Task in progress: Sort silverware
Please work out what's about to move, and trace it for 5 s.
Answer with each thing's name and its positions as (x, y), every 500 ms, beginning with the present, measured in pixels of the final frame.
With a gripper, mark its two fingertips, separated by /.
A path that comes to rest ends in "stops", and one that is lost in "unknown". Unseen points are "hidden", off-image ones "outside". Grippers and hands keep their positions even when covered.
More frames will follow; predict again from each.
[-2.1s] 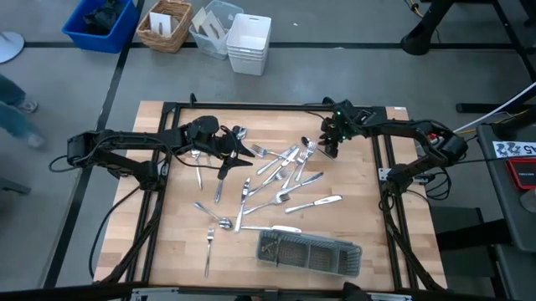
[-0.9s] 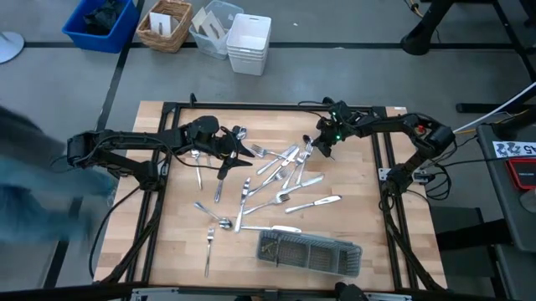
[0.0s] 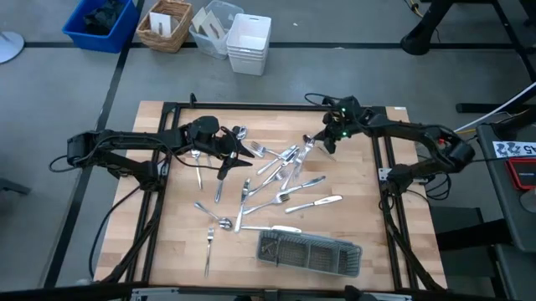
silver fork: (303, 159) (311, 140) (319, 127) (314, 175) (308, 223) (303, 239) (299, 247) (295, 250) stops
robot's left gripper: (254, 157)/(252, 164) (254, 157)/(252, 164) (254, 157)/(253, 164) (254, 157)/(253, 164) (254, 157)/(253, 164) (254, 157)/(253, 164) (254, 157)/(253, 164) (254, 158)/(252, 164) (251, 152)/(251, 158) (232, 147)/(234, 152) (218, 178)/(219, 183)
robot's right gripper: (315, 137)/(315, 137) (326, 121)/(326, 121) (336, 114)/(336, 114) (330, 158)/(330, 158) (321, 199)/(321, 199) (313, 221)/(313, 221) (307, 238)/(307, 238) (305, 242)/(304, 240) (305, 241)/(304, 240) (305, 236)/(304, 235) (303, 212)/(303, 211)

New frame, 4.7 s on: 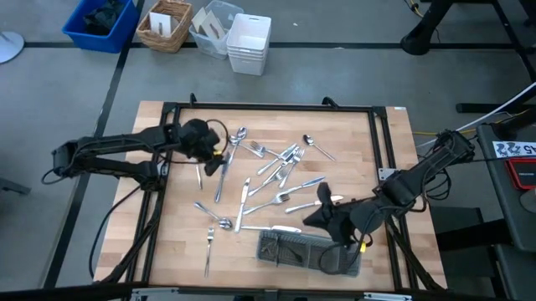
round silver spoon: (214, 216) (214, 216) (214, 216) (214, 216) (216, 212) (221, 202) (232, 185) (243, 161) (250, 142) (256, 143) (258, 144)
robot's left gripper: (223, 159)/(225, 163) (217, 190)/(216, 196) (213, 206)/(211, 213) (215, 209)/(213, 216) (216, 212)/(215, 213) (220, 210)/(220, 210) (234, 186)/(234, 186) (246, 155)/(246, 156) (256, 137)/(256, 137) (261, 138)/(261, 139) (261, 141)/(262, 142)
robot's right gripper: (304, 223)/(303, 221) (300, 198)/(299, 197) (299, 177)/(298, 175) (298, 171)/(298, 169) (299, 172)/(299, 170) (306, 172)/(305, 171) (303, 151)/(304, 150) (292, 138)/(293, 136) (275, 145)/(278, 135) (264, 139)/(269, 128) (258, 132)/(263, 122)

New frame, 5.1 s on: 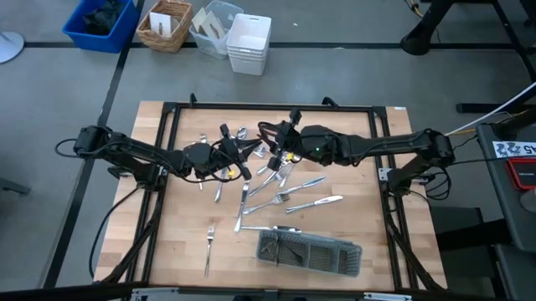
round silver spoon: (258, 144) (259, 145) (260, 145) (265, 143) (264, 179) (264, 204) (266, 223) (268, 243) stops
robot's left gripper: (261, 142)/(262, 142) (261, 142)/(262, 144) (260, 140)/(263, 147) (244, 146)/(247, 154) (237, 150)/(240, 158) (237, 150)/(240, 158) (237, 152)/(239, 160) (235, 154)/(238, 162) (235, 158)/(237, 167) (231, 176)/(233, 184) (204, 210)/(207, 215)
robot's right gripper: (258, 132)/(261, 125) (258, 131)/(259, 130) (260, 132)/(260, 131) (264, 128)/(264, 127) (259, 171)/(259, 169) (262, 224)/(261, 222) (254, 240)/(253, 238) (257, 244)/(257, 242) (259, 245)/(257, 239) (266, 239)/(264, 233) (279, 202)/(277, 196)

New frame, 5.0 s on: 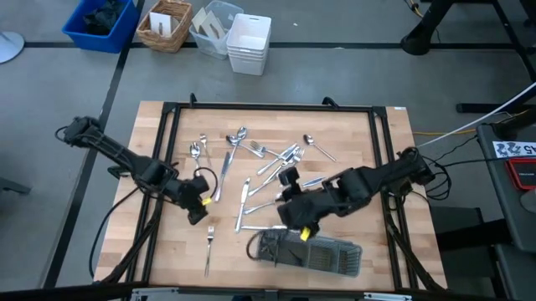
slim silver fork: (209, 250) (209, 250) (209, 250) (209, 250) (208, 246) (207, 243) (214, 233) (227, 218) (240, 202) (254, 170) (258, 158)
robot's left gripper: (205, 208)/(208, 214) (204, 233)/(208, 237) (202, 244)/(207, 247) (206, 241)/(212, 244) (206, 244)/(210, 247) (208, 242)/(208, 242) (220, 229)/(220, 229) (230, 215)/(230, 215) (248, 199)/(248, 199) (256, 162)/(256, 162) (256, 154)/(256, 154)
robot's right gripper: (279, 204)/(276, 198) (282, 170)/(281, 164) (282, 156)/(281, 150) (281, 158)/(280, 153) (281, 160)/(280, 155) (282, 161)/(281, 155) (290, 162)/(288, 157) (298, 158)/(297, 153) (290, 156)/(290, 150) (274, 156)/(275, 151) (264, 158)/(264, 153)

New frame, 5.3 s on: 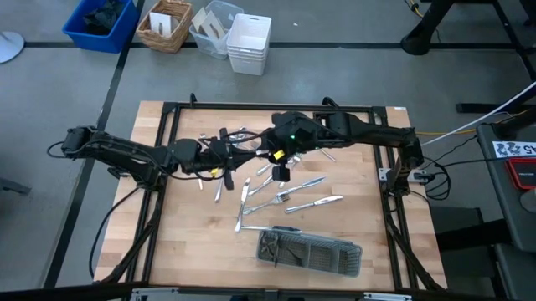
slim silver fork: (258, 157) (258, 157) (258, 160) (262, 164) (271, 191) (283, 226) (286, 242) (289, 252) stops
robot's left gripper: (256, 155)/(256, 155) (256, 156)/(256, 156) (256, 156)/(256, 156) (254, 158)/(254, 163) (240, 160)/(241, 166) (240, 161)/(241, 166) (240, 162)/(241, 166) (238, 163)/(239, 168) (224, 167)/(225, 171) (215, 142)/(219, 145) (223, 126)/(226, 128)
robot's right gripper: (258, 154)/(258, 148) (254, 151)/(254, 145) (251, 153)/(251, 151) (255, 153)/(255, 153) (265, 184)/(265, 184) (281, 233)/(281, 233) (282, 250)/(282, 249) (285, 252)/(285, 248) (293, 253)/(292, 247) (298, 225)/(296, 218) (299, 162)/(298, 155)

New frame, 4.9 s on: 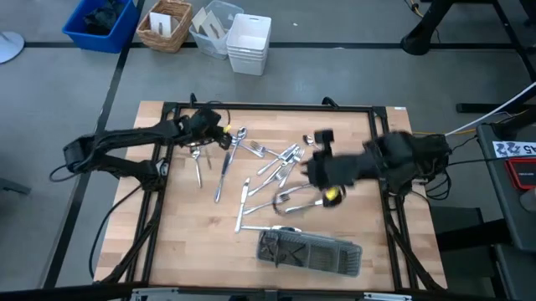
silver fork: (271, 153) (271, 153) (271, 153) (271, 153) (271, 153) (271, 153) (271, 154) (273, 155) (274, 148) (274, 140) (269, 138)
robot's left gripper: (223, 128)/(226, 130) (236, 125)/(238, 128) (243, 121)/(245, 124) (244, 129)/(246, 131) (248, 140)/(250, 142) (251, 141)/(253, 143) (253, 141)/(255, 143) (255, 142)/(255, 142) (258, 132)/(258, 132) (257, 129)/(257, 129) (249, 123)/(249, 123)
robot's right gripper: (301, 170)/(300, 163) (296, 139)/(295, 133) (297, 139)/(297, 134) (296, 142)/(295, 137) (295, 141)/(294, 136) (295, 141)/(294, 136) (295, 141)/(294, 136) stops

